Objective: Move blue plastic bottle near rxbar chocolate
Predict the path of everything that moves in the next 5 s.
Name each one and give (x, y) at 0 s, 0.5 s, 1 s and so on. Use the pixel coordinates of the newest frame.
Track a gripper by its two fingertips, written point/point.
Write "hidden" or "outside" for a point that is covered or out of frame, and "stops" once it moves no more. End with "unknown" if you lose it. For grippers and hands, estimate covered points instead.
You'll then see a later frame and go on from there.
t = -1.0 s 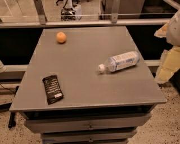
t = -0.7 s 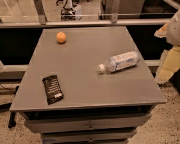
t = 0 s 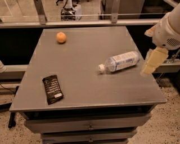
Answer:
clear plastic bottle with blue label: (120, 62) (120, 62) (120, 62) (119, 61) (117, 58) (114, 55) (108, 55) (98, 55) (82, 54) (65, 56) (54, 61)
robot gripper: (142, 75)/(145, 34) (132, 70)/(138, 35) (126, 70)/(132, 39) (121, 68)/(128, 42) (119, 64)/(125, 44) (118, 60)/(121, 46) (113, 59)/(115, 47) (103, 59)/(105, 47) (88, 58)/(90, 46) (71, 61)/(74, 48) (61, 66)/(63, 53)

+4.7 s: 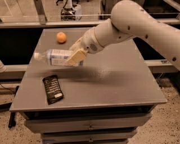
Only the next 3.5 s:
clear plastic bottle with blue label: (60, 58) (51, 63) (47, 65) (47, 66) (50, 67) stops
robot gripper: (66, 63)/(69, 50) (58, 68)/(60, 55) (54, 70)/(57, 57) (53, 73)/(58, 55) (55, 78)/(62, 49) (60, 81)/(68, 47) (77, 77)/(83, 43) (99, 71)/(104, 38)

